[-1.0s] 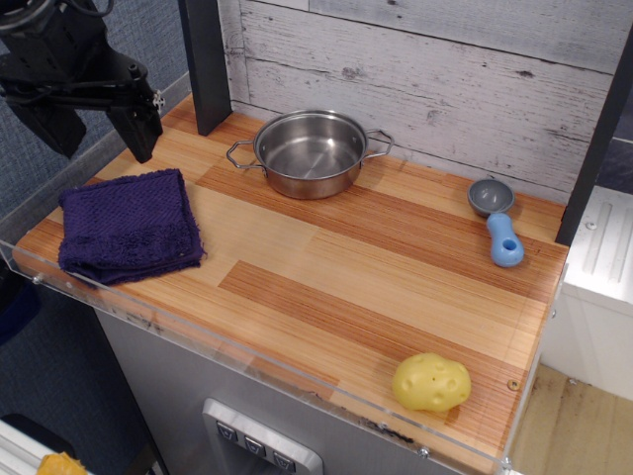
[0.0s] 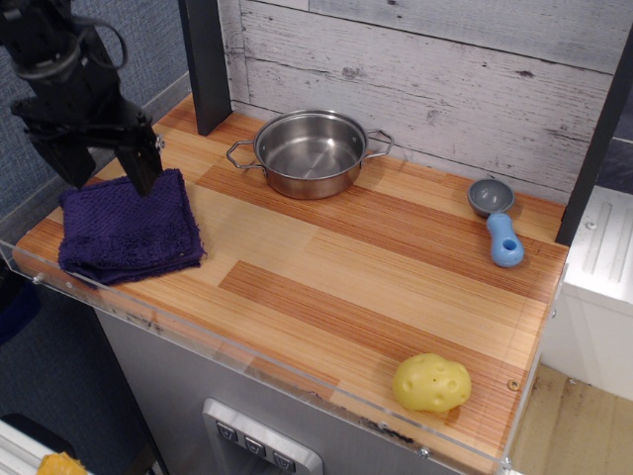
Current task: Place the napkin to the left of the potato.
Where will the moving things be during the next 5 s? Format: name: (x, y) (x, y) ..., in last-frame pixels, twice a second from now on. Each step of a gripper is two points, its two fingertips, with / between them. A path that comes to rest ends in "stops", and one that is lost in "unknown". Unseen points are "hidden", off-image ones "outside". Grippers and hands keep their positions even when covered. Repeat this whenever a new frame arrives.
purple napkin: (130, 227) (130, 227) (131, 227) (150, 226) (192, 229) (254, 238) (336, 259) (367, 281) (360, 297) (342, 299) (338, 299)
steel pot: (311, 154) (311, 154) (311, 154) (311, 154) (314, 155) (335, 159) (421, 177) (465, 192) (469, 200) stops
gray scoop with blue handle: (497, 221) (497, 221) (497, 221) (497, 221) (497, 221) (497, 221) (514, 222) (533, 222) stops
black robot gripper: (78, 187)/(144, 195) (78, 214)/(141, 223) (80, 229)/(142, 238) (103, 228)/(166, 238) (150, 230)/(212, 242) (214, 235)/(275, 252) (297, 251)/(359, 277) (326, 270)/(388, 300) (318, 284)/(380, 315) (300, 288)/(362, 317) (298, 281)/(367, 309)

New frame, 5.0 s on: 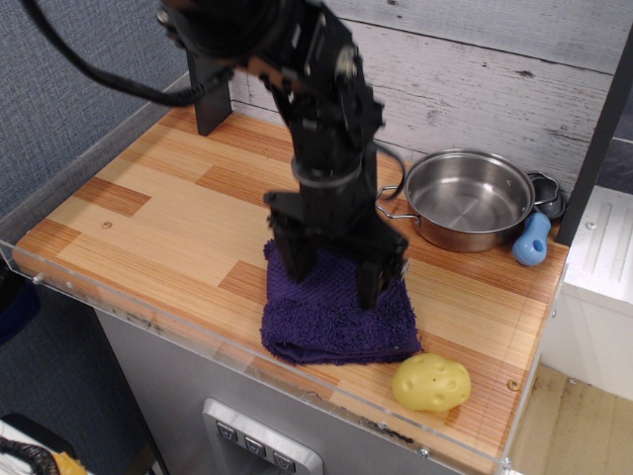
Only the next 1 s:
black robot gripper: (298, 281)/(367, 309) (287, 237)/(366, 260) (274, 215)/(361, 236)

